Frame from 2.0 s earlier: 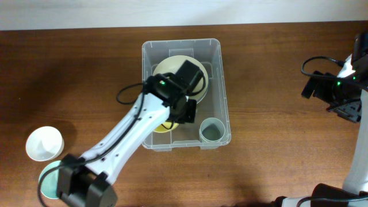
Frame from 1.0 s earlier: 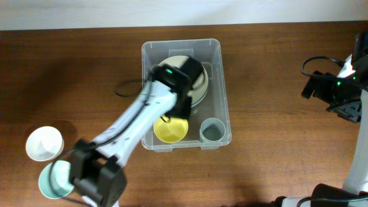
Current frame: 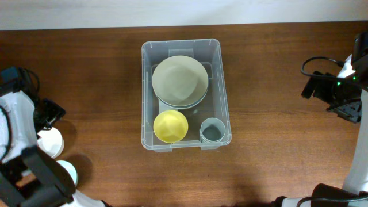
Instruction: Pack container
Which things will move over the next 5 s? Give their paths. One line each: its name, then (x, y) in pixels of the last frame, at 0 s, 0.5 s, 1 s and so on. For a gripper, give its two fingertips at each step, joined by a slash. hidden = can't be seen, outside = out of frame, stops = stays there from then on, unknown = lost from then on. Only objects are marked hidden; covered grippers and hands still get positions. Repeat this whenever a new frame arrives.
small white bowl: (45, 143) (45, 143) (51, 135) (78, 104) (146, 106) (170, 116) (169, 123) (171, 125) stops
robot's left gripper: (41, 136)/(59, 119) (58, 137)/(68, 128) (64, 130)/(64, 130) (94, 80)/(94, 80) (179, 96)/(179, 96) (183, 122)/(183, 122) (172, 122)/(185, 125) (66, 113)/(84, 102) (56, 166)/(69, 147) (71, 168)/(83, 151) (77, 161)/(80, 156)

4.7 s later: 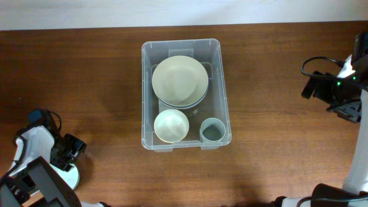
small mint green bowl: (60, 177) (63, 172) (79, 141) (101, 100) hidden (172, 125) stops
robot's left gripper: (74, 165)/(83, 153) (78, 160)/(80, 157) (83, 132)/(83, 132) (164, 84)/(164, 84) (185, 113)/(185, 113) (178, 120)/(188, 122) (128, 84)/(147, 82) (86, 75)/(115, 67) (85, 80)/(114, 73) (75, 89)/(108, 82) (76, 133)/(111, 128)
robot's right gripper: (304, 95)/(336, 112) (304, 95)/(336, 113) (304, 95)/(336, 113) (304, 95)/(336, 112) (304, 95)/(336, 113) (304, 95)/(336, 112) (289, 81)/(322, 92) (258, 43)/(290, 48) (260, 51)/(292, 57) (272, 70)/(306, 77) (275, 122)/(308, 130)

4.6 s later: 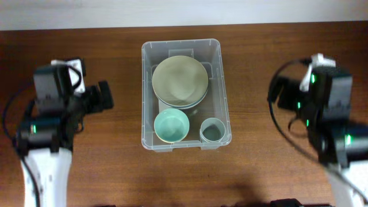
robot's left gripper: (74, 95)/(108, 89) (78, 138)/(112, 132) (82, 149)/(115, 144) stops
robot's right gripper: (274, 82)/(308, 90) (275, 122)/(308, 131) (274, 122)/(306, 130) (276, 126)/(309, 135) (270, 139)/(302, 141) (269, 121)/(302, 121) (259, 128)/(291, 125) (262, 127)/(293, 126) stops

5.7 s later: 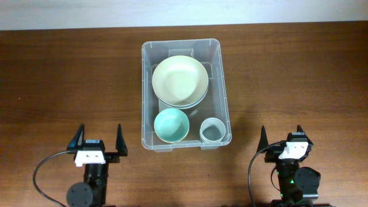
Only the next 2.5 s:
robot's left gripper: (84, 125)/(118, 125) (93, 130)/(125, 132) (91, 131)/(123, 131) (86, 133)/(118, 130) stops

